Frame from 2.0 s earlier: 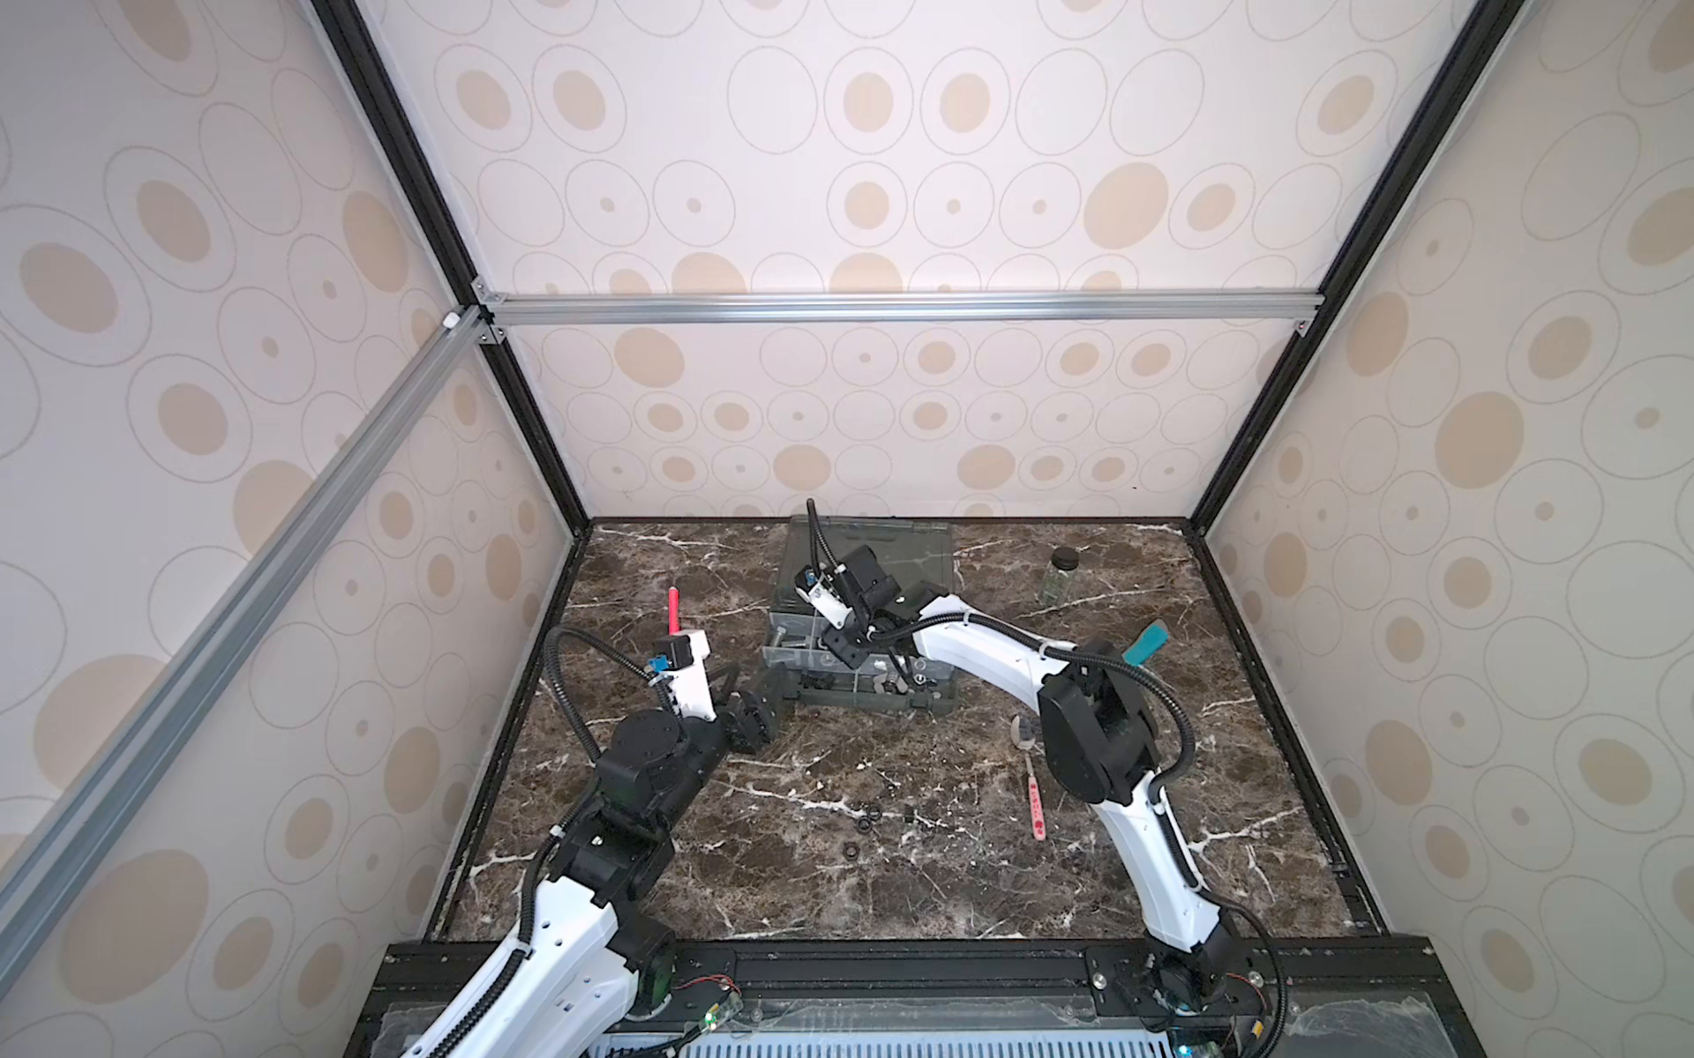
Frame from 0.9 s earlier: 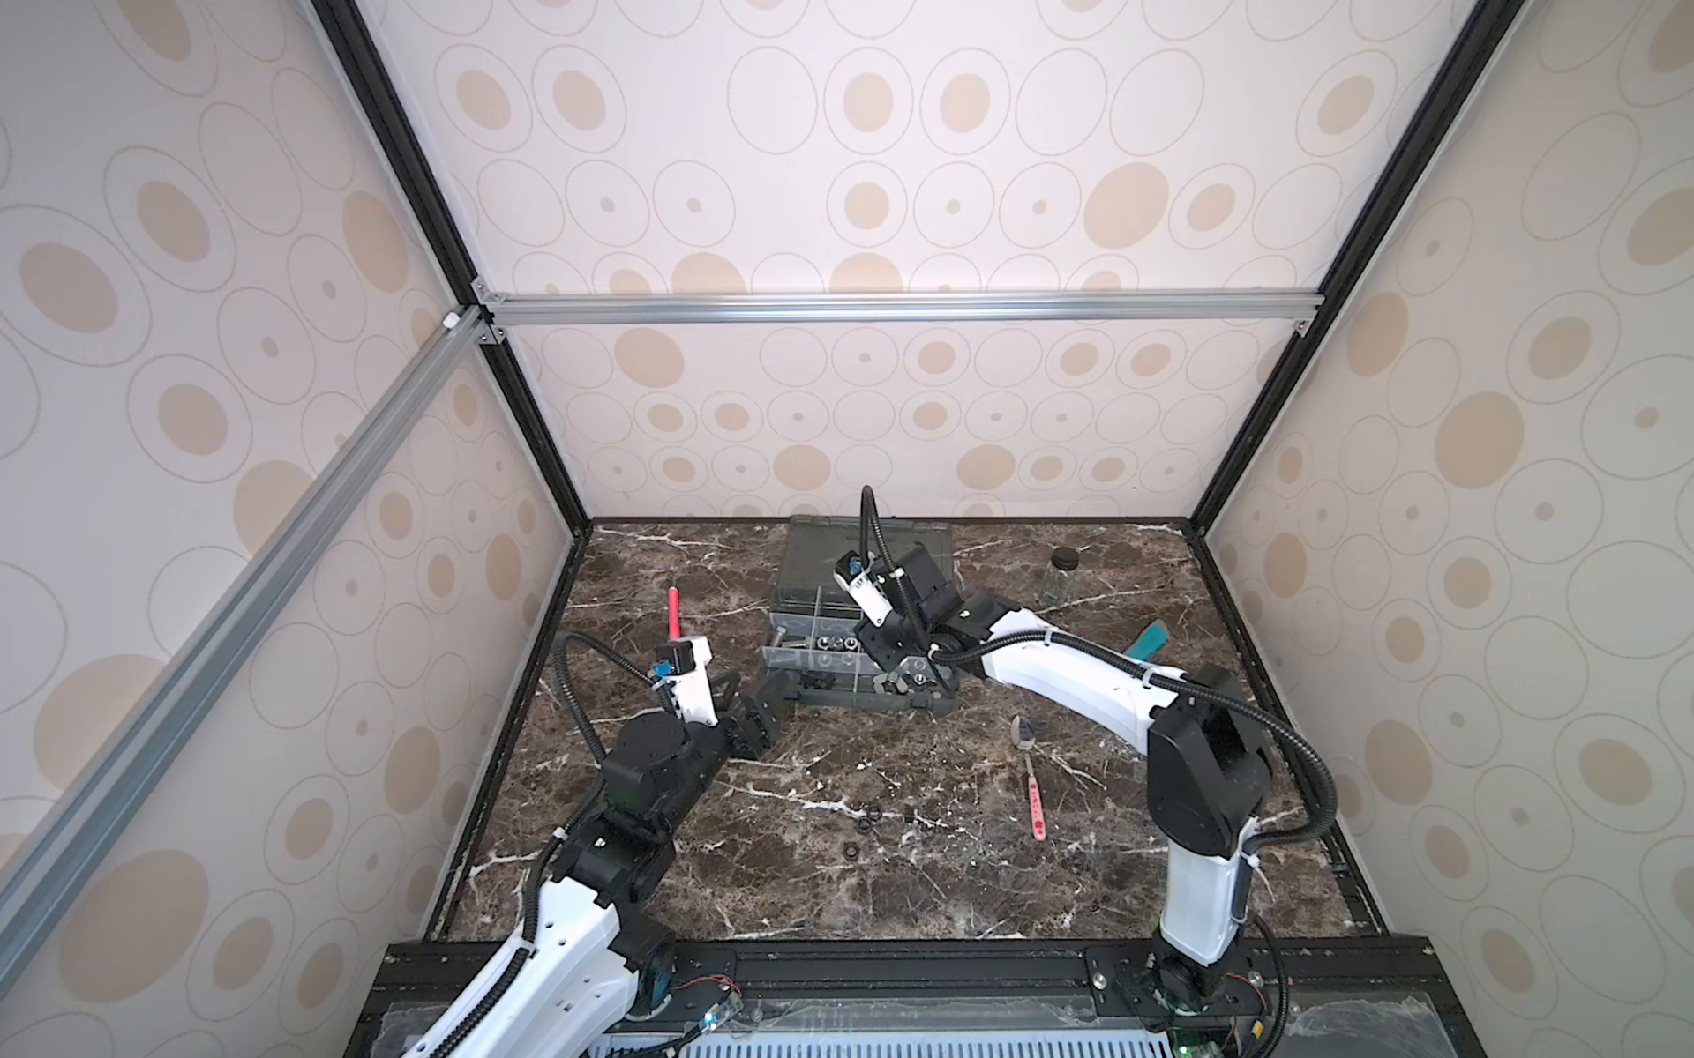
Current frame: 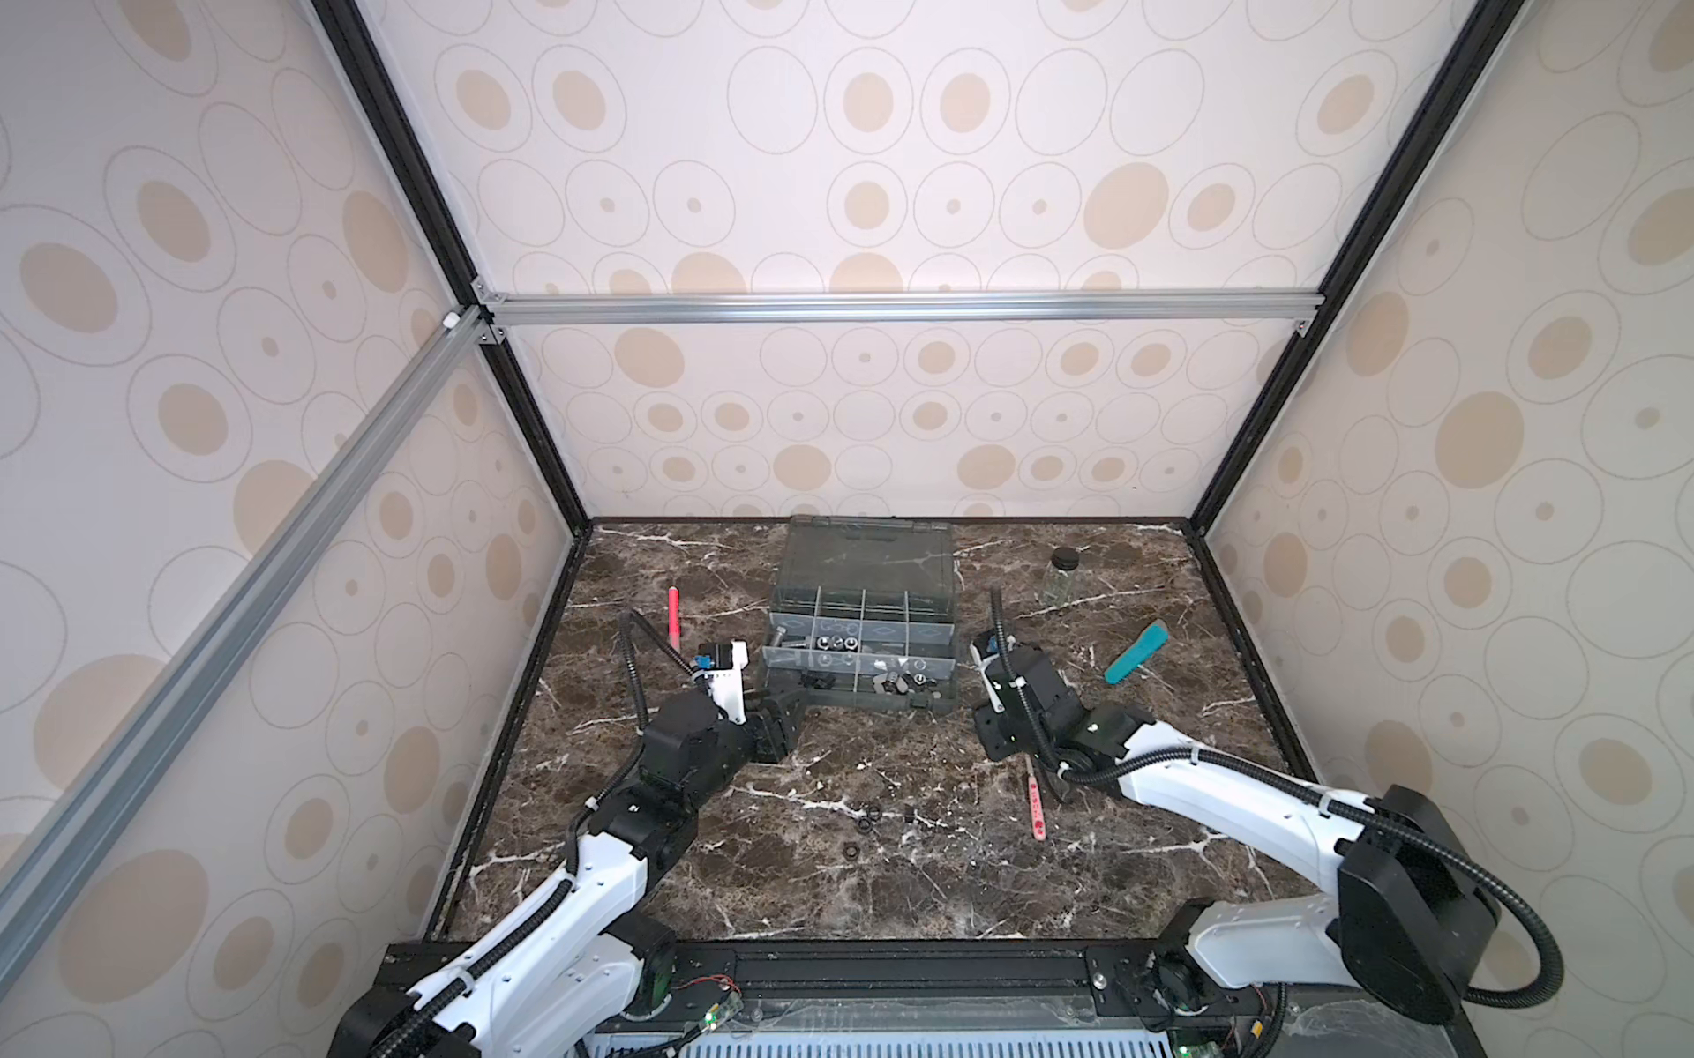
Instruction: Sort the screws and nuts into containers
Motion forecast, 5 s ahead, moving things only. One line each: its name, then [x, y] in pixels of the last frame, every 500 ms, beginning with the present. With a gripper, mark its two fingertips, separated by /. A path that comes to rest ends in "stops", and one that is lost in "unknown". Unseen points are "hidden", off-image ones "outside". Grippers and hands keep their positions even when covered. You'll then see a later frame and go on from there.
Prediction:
left gripper: [770, 709]/[789, 738] [782, 715]/[799, 745] [827, 734]/[832, 767] [910, 761]/[891, 793] [927, 804]/[901, 823] [920, 814]/[908, 824] [908, 761]/[898, 771] [891, 684]/[883, 692] [877, 637]/[869, 645] [871, 635]/[863, 647] [864, 627]/[858, 651]
right gripper: [982, 746]/[987, 717] [1003, 759]/[1006, 727] [1003, 759]/[1006, 727] [1004, 760]/[1006, 728] [1006, 765]/[1009, 733] [1008, 767]/[1011, 735] [1016, 770]/[1020, 738] [1028, 775]/[1033, 743] stops

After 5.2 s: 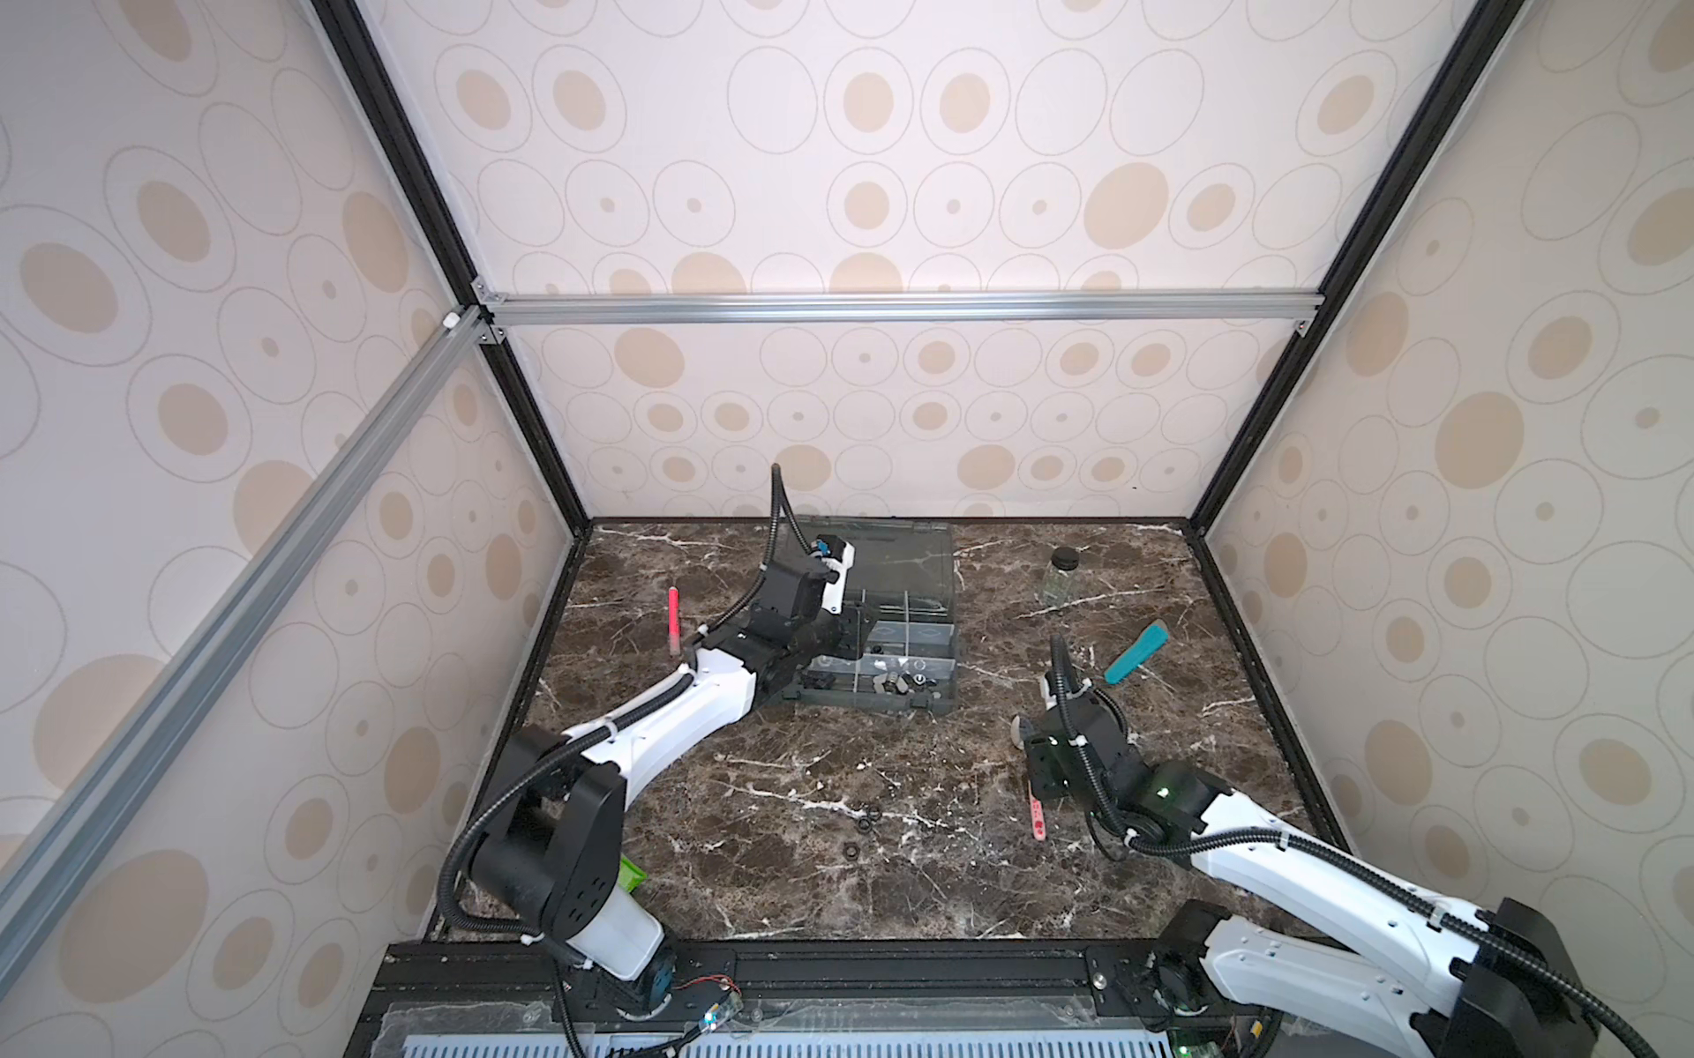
small black nut: [868, 820] [868, 820] [868, 820] [868, 820] hidden hidden hidden hidden hidden hidden [879, 648]
left gripper: [860, 624]/[855, 653] [821, 640]/[823, 672] [791, 667]/[799, 698] [789, 671]/[797, 703] [787, 672]/[795, 704] [783, 674]/[794, 706] [779, 677]/[792, 708] [773, 688]/[789, 719] [768, 701]/[786, 730] stops
right gripper: [1027, 783]/[1032, 751] [987, 788]/[985, 756] [932, 831]/[918, 801] [899, 842]/[879, 815] [879, 834]/[866, 819] [871, 831]/[863, 820] [886, 797]/[878, 787] [895, 664]/[889, 653] [884, 656]/[881, 645] [900, 664]/[895, 640] [911, 669]/[904, 644]

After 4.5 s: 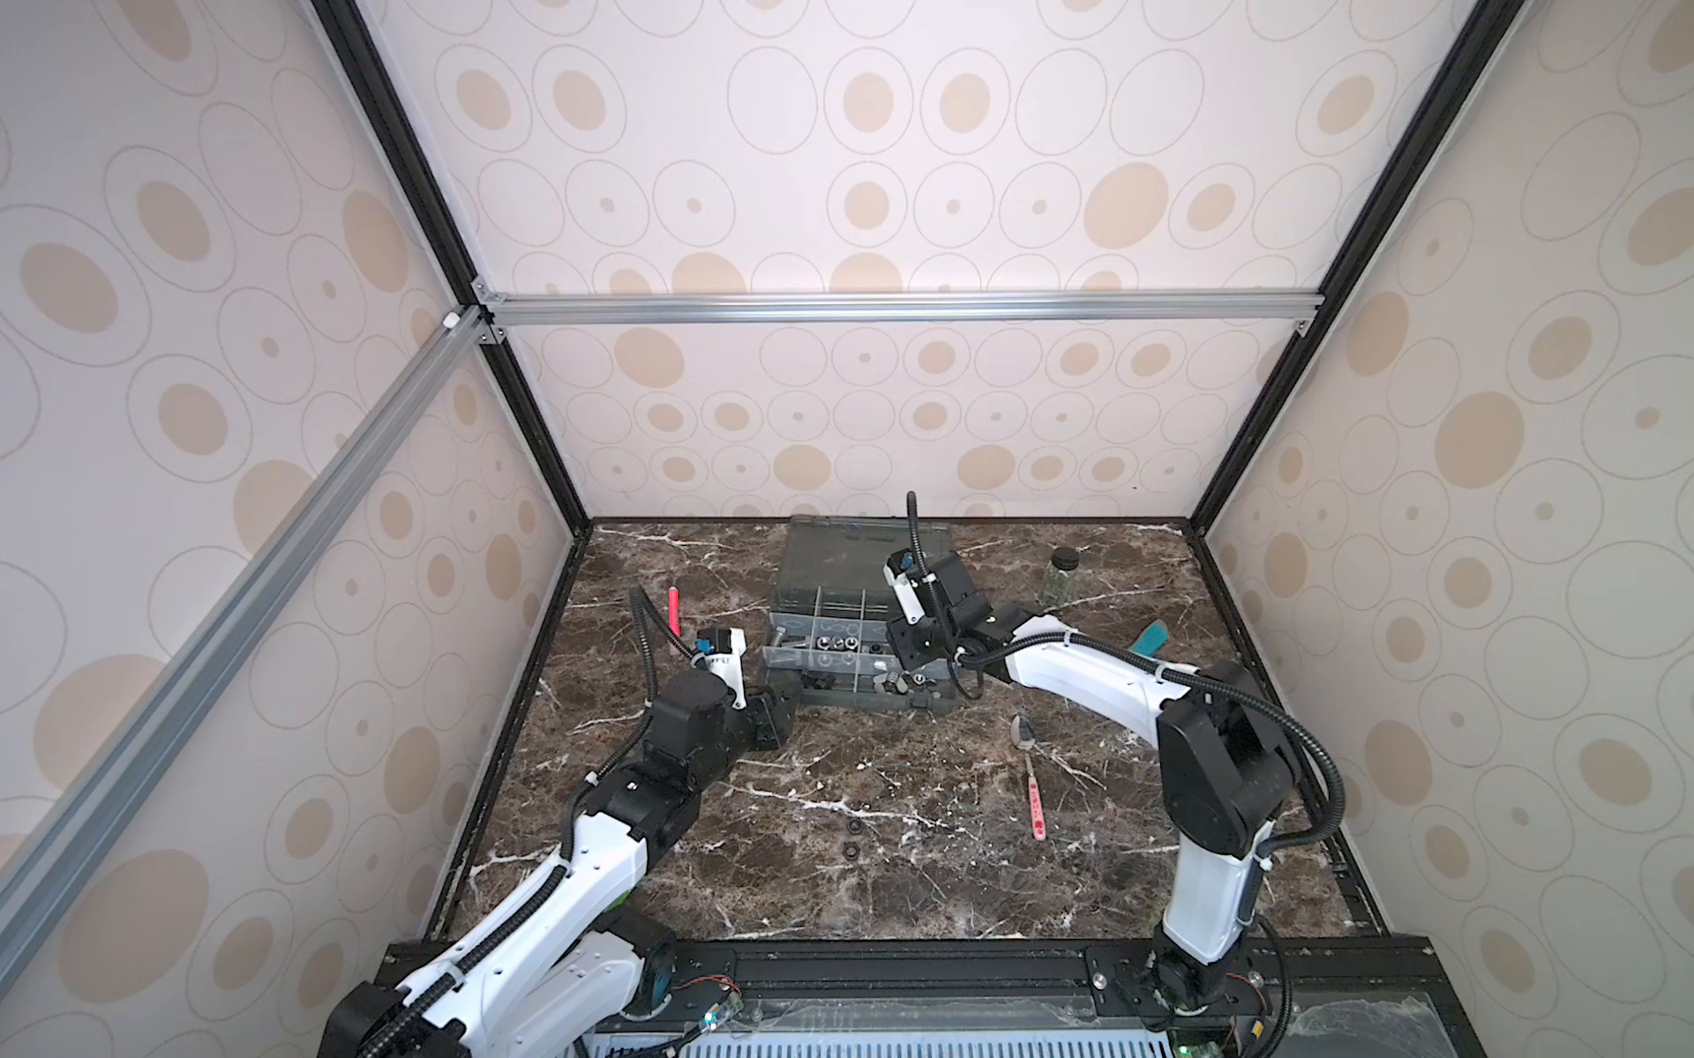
left gripper: [768, 701]/[786, 730] [769, 701]/[788, 730] [775, 702]/[793, 732] [788, 710]/[801, 741] [807, 730]/[814, 764] [836, 765]/[835, 802] [850, 802]/[842, 837] [861, 839]/[846, 871] [861, 852]/[849, 871] [873, 862]/[863, 873] [901, 708]/[890, 717]
right gripper: [900, 664]/[895, 640] [911, 669]/[904, 644] [932, 691]/[924, 662] [973, 747]/[967, 718] [995, 778]/[990, 749] [995, 780]/[990, 751] [996, 782]/[991, 753] [998, 785]/[992, 756] [1000, 787]/[994, 758] [1000, 788]/[995, 759] [1013, 786]/[1010, 754]

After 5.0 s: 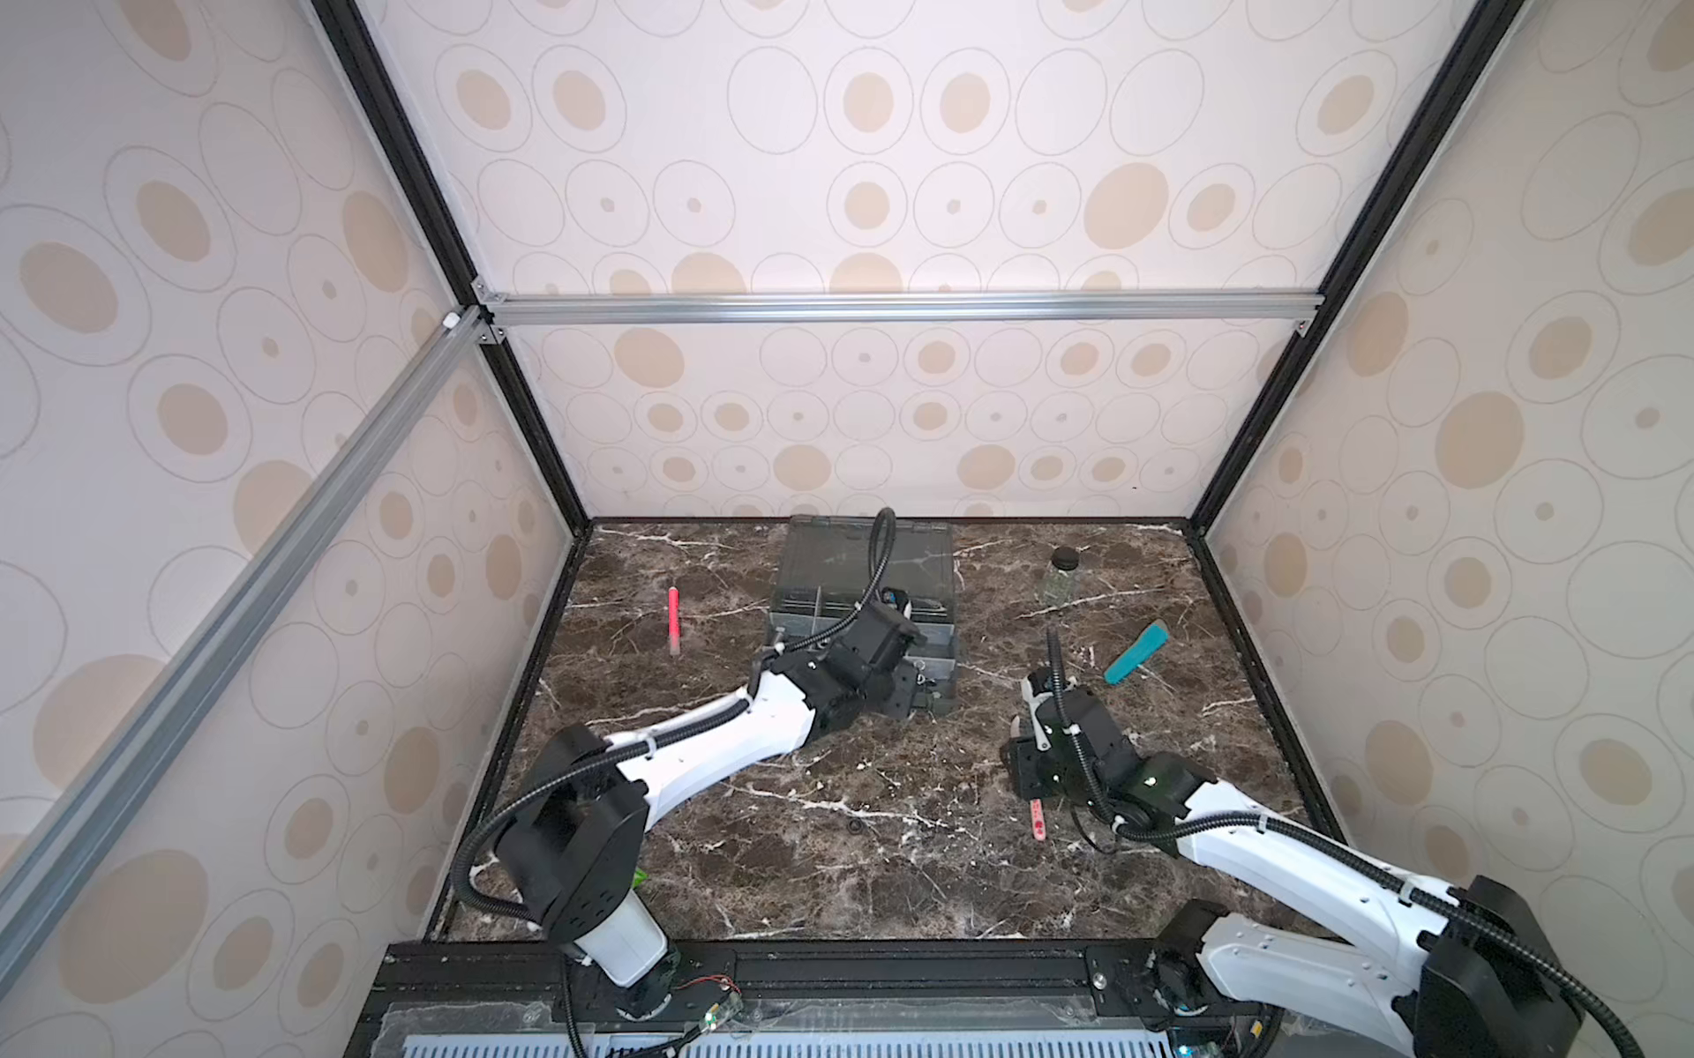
left gripper: [903, 698]/[892, 706] [880, 661]/[870, 669] [874, 646]/[863, 654] [880, 632]/[868, 656] [868, 636]/[859, 667] [852, 644]/[846, 676] [831, 655]/[829, 689] [812, 666]/[815, 700] [796, 676]/[804, 709] stops
right gripper: [1014, 786]/[1011, 754] [1021, 788]/[1019, 756] [1022, 788]/[1019, 756] [1022, 788]/[1019, 756] [1017, 788]/[1014, 756] [1010, 788]/[1007, 756] [994, 788]/[988, 756] [945, 804]/[934, 774] [895, 827]/[878, 799] [864, 846]/[845, 821] [856, 835]/[847, 823]

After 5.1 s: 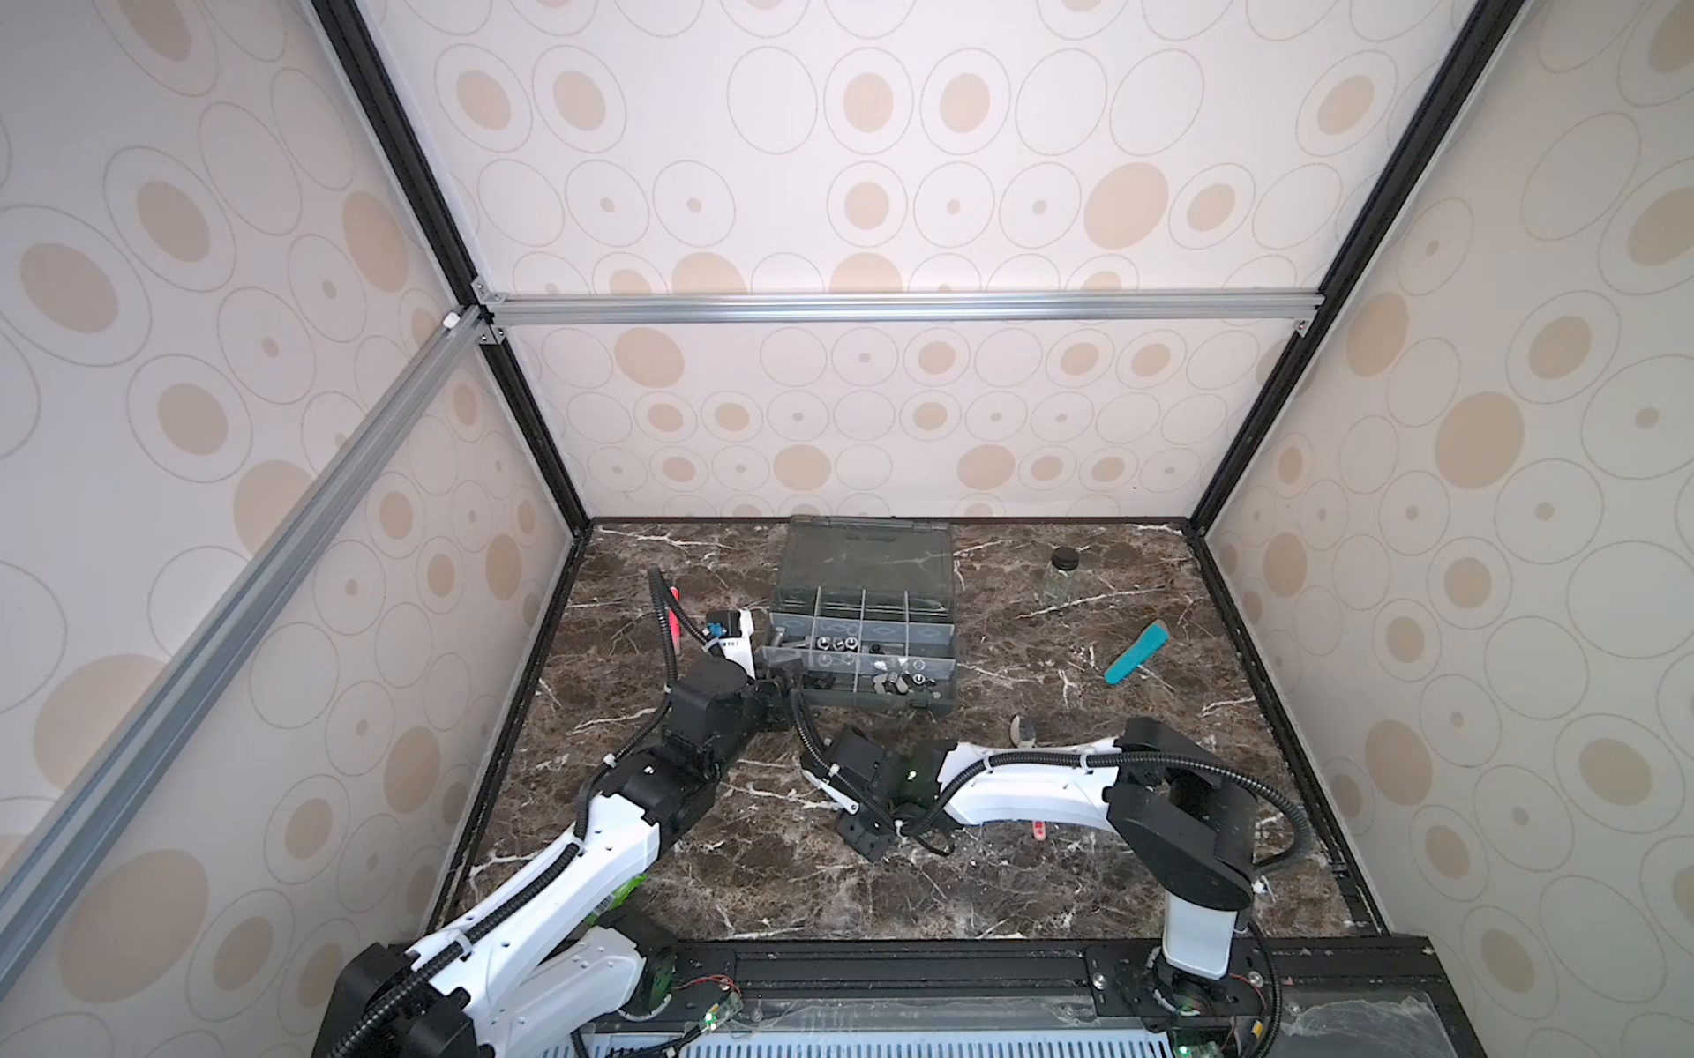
left gripper: [783, 680]/[794, 712] [781, 682]/[794, 714] [777, 684]/[792, 716] [776, 688]/[791, 719] [770, 694]/[788, 725] [768, 696]/[786, 727] [768, 696]/[786, 727] [763, 695]/[784, 725] [743, 690]/[770, 715] [704, 690]/[739, 705] [656, 702]/[701, 709]
right gripper: [855, 833]/[847, 823] [855, 833]/[847, 823] [881, 790]/[873, 779] [908, 735]/[903, 725] [896, 674]/[893, 663] [887, 654]/[884, 641] [891, 652]/[887, 630] [915, 644]/[910, 617] [989, 659]/[990, 628] [1063, 685]/[1079, 657] [1074, 690]/[1102, 674]

